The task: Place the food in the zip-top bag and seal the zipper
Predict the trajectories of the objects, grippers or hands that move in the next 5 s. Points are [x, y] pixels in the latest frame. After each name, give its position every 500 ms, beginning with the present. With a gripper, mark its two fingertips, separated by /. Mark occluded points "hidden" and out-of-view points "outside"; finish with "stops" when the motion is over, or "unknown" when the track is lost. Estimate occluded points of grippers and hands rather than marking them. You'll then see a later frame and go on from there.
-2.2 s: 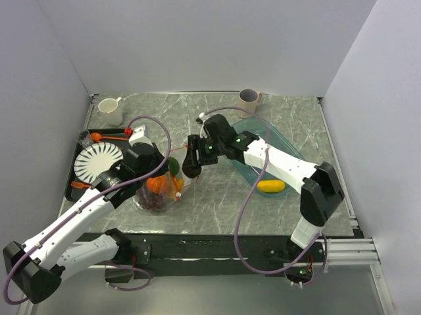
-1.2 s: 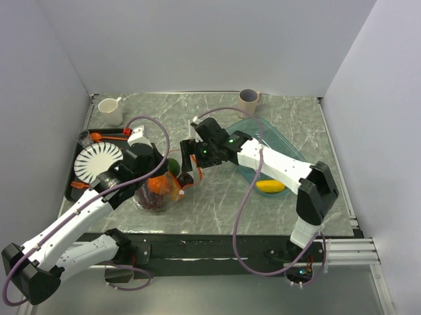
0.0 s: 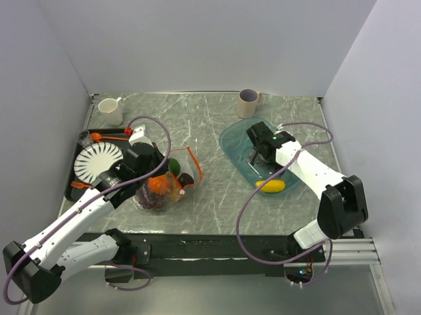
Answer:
yellow mango: [270, 186] [270, 186] [266, 183] [262, 179] [261, 176] [261, 176] [257, 172] [253, 169] [251, 167] stops
robot's right gripper: [256, 164]/[276, 175] [255, 175]/[274, 185] [255, 179]/[274, 190] [250, 173]/[266, 182] [250, 168]/[270, 175] [253, 169]/[271, 176] [255, 167]/[265, 170] [246, 162]/[265, 163] [241, 159]/[261, 163] [245, 168]/[257, 171] [246, 168]/[255, 170]

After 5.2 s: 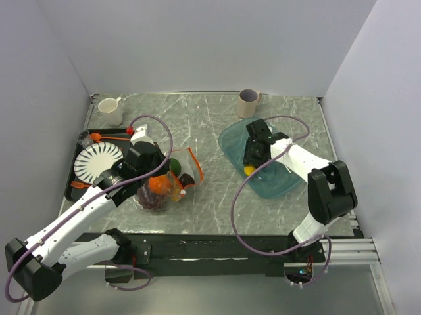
clear zip-top bag with orange zipper: [166, 180] [166, 180] [166, 180] [165, 180] [164, 181] [166, 181] [165, 180] [164, 180] [164, 180] [164, 179] [170, 171]
dark purple round fruit: [185, 180] [185, 180] [186, 180] [186, 180] [186, 181] [188, 179] [186, 179] [183, 175] [183, 175] [182, 174] [183, 167]
yellow mango: [251, 164] [247, 159] [237, 155] [210, 164] [193, 174] [183, 169] [173, 177] [168, 178] [168, 179] [169, 179] [172, 176]
green avocado: [172, 167] [172, 167] [172, 167] [173, 168] [174, 169] [174, 169] hidden [170, 167] [170, 167] [170, 165] [177, 156]
red-orange ribbed fruit: [159, 184] [159, 184] [159, 184] [159, 184] [161, 185] [160, 185] [158, 184] [156, 184] [156, 184] [156, 183] [165, 171]
robot's left gripper: [169, 160]/[169, 160] [170, 161]/[170, 161] [170, 160]/[170, 160] [171, 161]/[171, 161] [172, 161]/[172, 161] [173, 162]/[173, 162] [165, 159]/[165, 159] [159, 158]/[159, 158] stops
robot's right gripper: [247, 164]/[256, 166] [246, 161]/[255, 163] [235, 155]/[243, 157] [208, 167]/[215, 166] [193, 179]/[200, 176] [182, 172]/[190, 170] [169, 182]/[176, 180] [180, 163]/[195, 158] [199, 174]/[212, 172] [200, 178]/[200, 178] [197, 166]/[197, 166]

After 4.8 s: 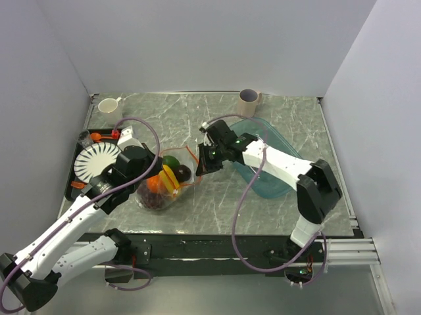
clear zip-top bag with orange zipper: [164, 179] [182, 155] [182, 163] [179, 165] [176, 168] stops
dark purple round fruit: [182, 173] [185, 154] [178, 157] [182, 161] [185, 165] [188, 168] stops
yellow mango: [169, 179] [177, 169] [178, 180] [179, 182] [180, 184] [180, 185] stops
green avocado: [171, 164] [190, 139] [188, 149] [188, 153] [188, 158] stops
red-orange ribbed fruit: [157, 183] [184, 145] [183, 166] [177, 168] [172, 171] stops
bunch of purple grapes: [151, 197] hidden hidden hidden hidden [157, 182] [157, 182] [157, 179] [156, 175] stops
small yellow lemon: hidden [200, 158] [196, 168] hidden hidden hidden hidden [176, 163] stops
robot's left gripper: [161, 159]/[161, 159] [157, 145]/[157, 145] [162, 153]/[162, 153] [157, 141]/[157, 141] [176, 157]/[176, 157] [189, 160]/[190, 160] [172, 152]/[188, 149] [165, 178]/[179, 170] [170, 192]/[178, 181] [178, 200]/[184, 189] [181, 197]/[183, 187]
robot's right gripper: [197, 174]/[197, 174] [193, 149]/[193, 149] [189, 156]/[189, 156] [183, 154]/[183, 154] [197, 170]/[197, 170] [197, 168]/[197, 168] [198, 167]/[198, 167] [200, 168]/[200, 168] stops

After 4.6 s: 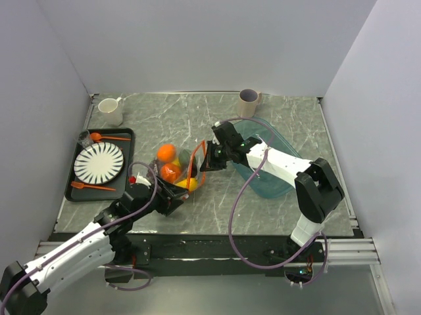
robot's left gripper: [182, 201]/[187, 189] [180, 197]/[182, 188] [180, 190]/[180, 184] [182, 188]/[182, 188] stops
robot's right gripper: [201, 169]/[201, 169] [201, 169]/[201, 169] [201, 169]/[201, 169] [202, 169]/[202, 169] [206, 163]/[214, 165] [212, 162]/[224, 166] [194, 181]/[200, 183] [183, 189]/[191, 192] [182, 192]/[189, 195] [184, 195]/[186, 196] [184, 195]/[185, 196]

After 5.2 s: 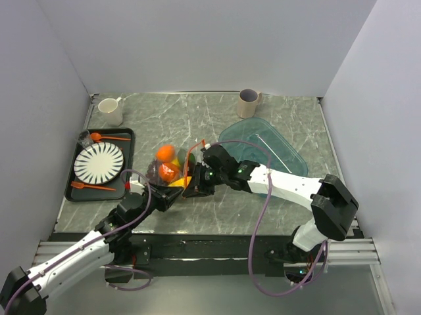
robot's right gripper: [184, 195]/[185, 195] [185, 190]/[186, 191] [185, 190]/[186, 190] [184, 190]/[186, 191] [185, 190]/[186, 191] [186, 188]/[187, 188] [189, 186]/[190, 186] stops

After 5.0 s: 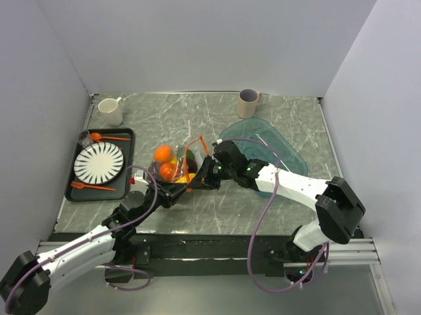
clear zip-top bag with orange zipper: [178, 165] [178, 165] [178, 165] [178, 165] [178, 165] [178, 164] [180, 165] [179, 162] [182, 165] [186, 169] [186, 169]
yellow mango: [184, 182] [184, 181] [184, 181] [184, 181] [184, 181] [185, 181] [186, 182] [186, 179] [188, 183] [191, 188] [193, 188]
red-orange ribbed fruit: [169, 171] [169, 171] [169, 171] [169, 171] [170, 171] [170, 172] [170, 174] [170, 171] [173, 173] [177, 175] [178, 175]
robot's left gripper: [187, 186]/[187, 184] [186, 186]/[186, 185] [186, 187]/[186, 185] [188, 186]/[188, 186] [188, 188]/[188, 188] [192, 189]/[192, 189] [193, 191]/[193, 191] [194, 196]/[195, 194] [194, 187]/[197, 182] [186, 185]/[189, 179] [186, 188]/[190, 183]
robot's right gripper: [189, 186]/[190, 186] [188, 186]/[189, 187] [188, 186]/[189, 186] [189, 184]/[190, 185] [189, 185]/[190, 185] [191, 183]/[192, 184] [193, 181]/[194, 182] [195, 174]/[196, 175] [196, 176]/[197, 177] [205, 188]/[207, 189] [206, 189]/[210, 190]

